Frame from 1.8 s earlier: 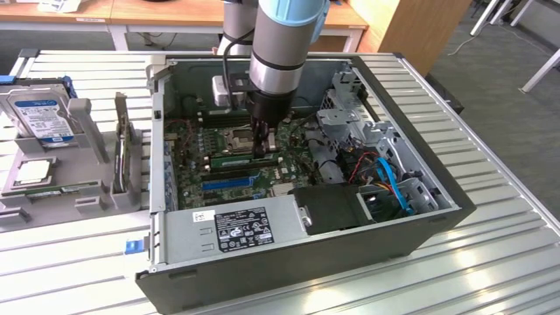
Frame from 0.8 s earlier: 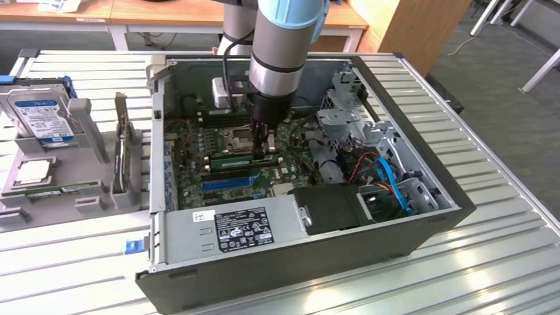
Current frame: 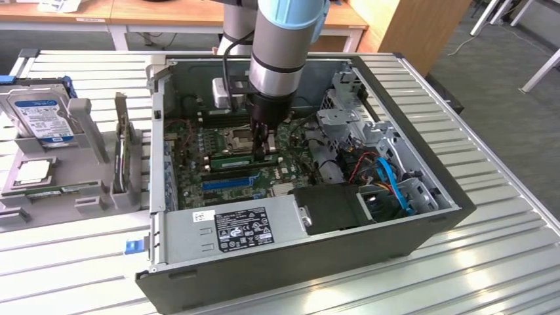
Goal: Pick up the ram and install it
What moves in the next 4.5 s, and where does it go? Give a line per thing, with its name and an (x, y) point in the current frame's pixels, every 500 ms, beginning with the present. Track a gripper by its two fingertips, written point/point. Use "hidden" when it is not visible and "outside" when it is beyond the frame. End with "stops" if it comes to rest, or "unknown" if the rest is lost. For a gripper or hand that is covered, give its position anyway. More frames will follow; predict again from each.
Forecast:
black robot gripper: (259, 161)/(258, 155) (259, 160)/(258, 153) (260, 158)/(259, 151) (260, 157)/(259, 149) (261, 152)/(260, 144) (261, 147)/(260, 139) (262, 142)/(261, 135) (263, 139)/(262, 132) (264, 136)/(263, 128) (264, 131)/(263, 123)

